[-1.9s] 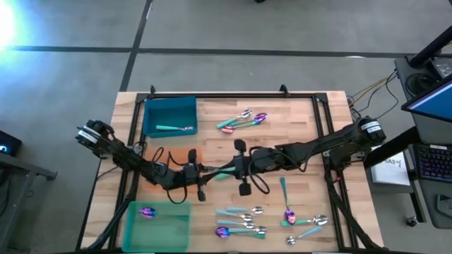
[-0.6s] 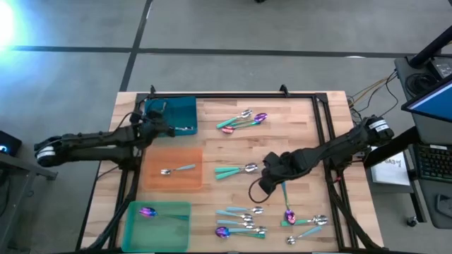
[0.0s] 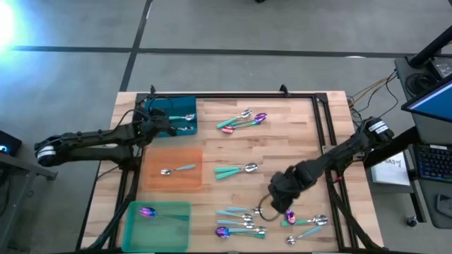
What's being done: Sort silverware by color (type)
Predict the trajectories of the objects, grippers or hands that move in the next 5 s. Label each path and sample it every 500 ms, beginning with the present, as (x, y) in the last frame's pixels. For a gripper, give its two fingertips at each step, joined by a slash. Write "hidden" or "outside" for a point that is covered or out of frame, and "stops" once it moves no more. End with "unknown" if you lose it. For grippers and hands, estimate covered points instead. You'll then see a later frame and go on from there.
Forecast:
small blue-handled spoon: (304, 235) (304, 235) (304, 235) (304, 235) (286, 224) (267, 211) (244, 185) (222, 160) (212, 149) (213, 147) (219, 145)
mint-handled silver spoon: (237, 171) (237, 171) (237, 171) (237, 171) (237, 171) (237, 171) (237, 171) (237, 171) (237, 171) (239, 174) (245, 181)
robot's left gripper: (161, 111)/(168, 115) (167, 111)/(174, 115) (168, 107)/(176, 111) (167, 106)/(174, 109) (178, 111)/(184, 115) (194, 135)/(195, 141) (205, 145)/(206, 151) (214, 145)/(215, 153) (217, 146)/(218, 151) (216, 144)/(216, 144) (215, 140)/(215, 140)
robot's right gripper: (286, 204)/(289, 201) (299, 220)/(300, 215) (308, 236)/(308, 231) (307, 236)/(306, 231) (307, 240)/(307, 239) (266, 199)/(266, 199) (228, 154)/(228, 153) (214, 150)/(214, 149) (213, 150)/(213, 150) (217, 153)/(218, 148) (235, 147)/(236, 138)

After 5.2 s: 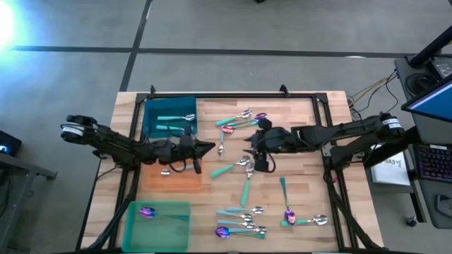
robot's left gripper: (215, 144)/(215, 144) (213, 140)/(216, 146) (212, 142)/(215, 147) (212, 142)/(215, 147) (207, 143)/(210, 148) (194, 141)/(197, 147) (184, 136)/(188, 141) (182, 134)/(185, 140) (183, 134)/(186, 140) (186, 135)/(190, 140) (201, 141)/(204, 146)
robot's right gripper: (244, 150)/(245, 141) (256, 143)/(259, 136) (274, 157)/(278, 151) (259, 157)/(260, 149) (236, 149)/(237, 142) (220, 140)/(224, 136) (220, 137)/(225, 135) (229, 144)/(233, 140) (230, 156)/(232, 153) (231, 153)/(231, 153) (229, 145)/(229, 145)

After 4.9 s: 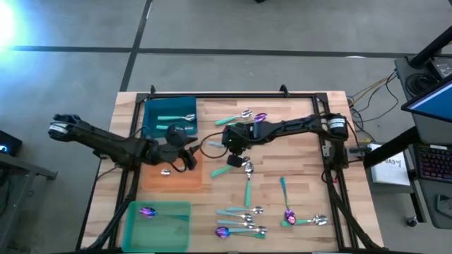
small blue-handled spoon: (225, 147) (213, 135) (207, 144) (207, 146) (203, 143) hidden hidden (188, 175) stops
iridescent purple spoon: (287, 201) (287, 201) (287, 201) (287, 201) (287, 201) (287, 201) (287, 201) (287, 201) (287, 201) (286, 200) (269, 188)
robot's left gripper: (198, 139)/(202, 144) (202, 144)/(204, 149) (202, 139)/(205, 146) (206, 143)/(206, 144) (202, 141)/(203, 142) (191, 151)/(192, 152) (176, 163)/(178, 166) (175, 160)/(179, 169) (181, 158)/(184, 166) (186, 152)/(189, 160) (217, 162)/(218, 171)
robot's right gripper: (230, 148)/(230, 148) (217, 140)/(217, 140) (212, 146)/(212, 146) (213, 149)/(213, 148) (236, 153)/(236, 148) (257, 168)/(258, 163) (278, 180)/(281, 176) (284, 197)/(288, 194) (285, 199)/(288, 197) (286, 201)/(288, 199) (281, 194)/(281, 194)

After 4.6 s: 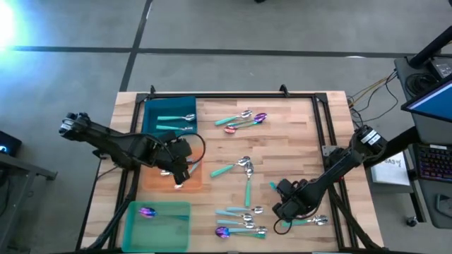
iridescent purple spoon: (286, 200) (265, 185) (247, 171) (239, 167) (239, 167) (239, 167) (233, 169) (213, 192) hidden hidden (165, 223)
robot's left gripper: (187, 152)/(191, 161) (221, 163)/(222, 172) (231, 165)/(232, 173) (236, 163)/(237, 170) (239, 163)/(240, 167) (239, 164)/(239, 165) (236, 158)/(236, 158) (210, 190)/(210, 190) (169, 209)/(169, 209) (168, 210)/(168, 212) (166, 205)/(166, 211)
robot's right gripper: (286, 200)/(287, 200) (277, 189)/(277, 189) (249, 175)/(249, 174) (243, 169)/(243, 169) (242, 169)/(242, 168) (241, 169)/(242, 167) (253, 173)/(255, 166) (269, 194)/(271, 189) (274, 202)/(275, 198) (260, 195)/(264, 190) (248, 196)/(252, 191)

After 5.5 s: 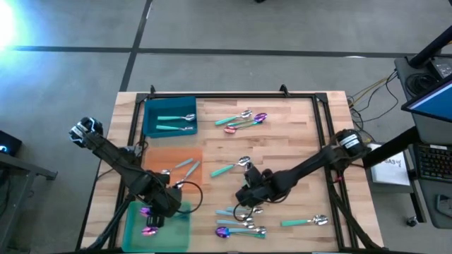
mint-handled silver spoon: (249, 184) (251, 180) (254, 179) (249, 174) (235, 175) (223, 164) (211, 150) (187, 125) hidden hidden hidden
robot's left gripper: (164, 204)/(163, 210) (165, 201)/(164, 207) (189, 186)/(189, 192) (217, 182)/(218, 187) (222, 168)/(224, 174) (225, 170)/(225, 171) (224, 156)/(224, 156) (199, 118)/(199, 118) (174, 111)/(174, 111) (172, 112)/(175, 115) (181, 119)/(185, 124)
robot's right gripper: (242, 187)/(248, 183) (250, 184)/(254, 180) (261, 184)/(262, 183) (248, 174)/(249, 173) (229, 175)/(230, 173) (227, 175)/(227, 173) (231, 178)/(233, 168) (255, 172)/(259, 164) (274, 184)/(278, 176) (265, 191)/(267, 182) (254, 204)/(254, 195)

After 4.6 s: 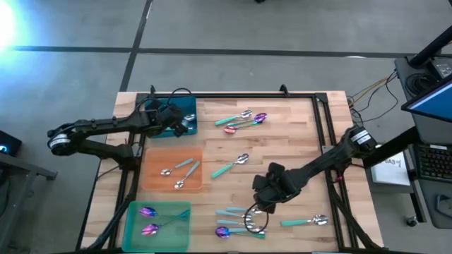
small blue-handled spoon: (234, 214) (234, 214) (234, 214) (234, 210) hidden (244, 186) (230, 157) (226, 156) (225, 157) (214, 154) (189, 149)
robot's left gripper: (172, 111)/(175, 115) (183, 120)/(188, 125) (195, 127)/(199, 133) (197, 124)/(200, 130) (200, 145)/(202, 151) (206, 162)/(207, 168) (222, 156)/(224, 163) (222, 151)/(225, 157) (225, 157)/(225, 159) (221, 152)/(221, 152) (194, 145)/(194, 145)
robot's right gripper: (263, 191)/(265, 183) (252, 206)/(252, 197) (245, 213)/(244, 205) (243, 208)/(243, 204) (249, 202)/(249, 201) (241, 185)/(241, 185) (228, 156)/(229, 155) (223, 157)/(224, 156) (223, 158)/(224, 158) (222, 158)/(224, 153) (227, 161)/(230, 153)

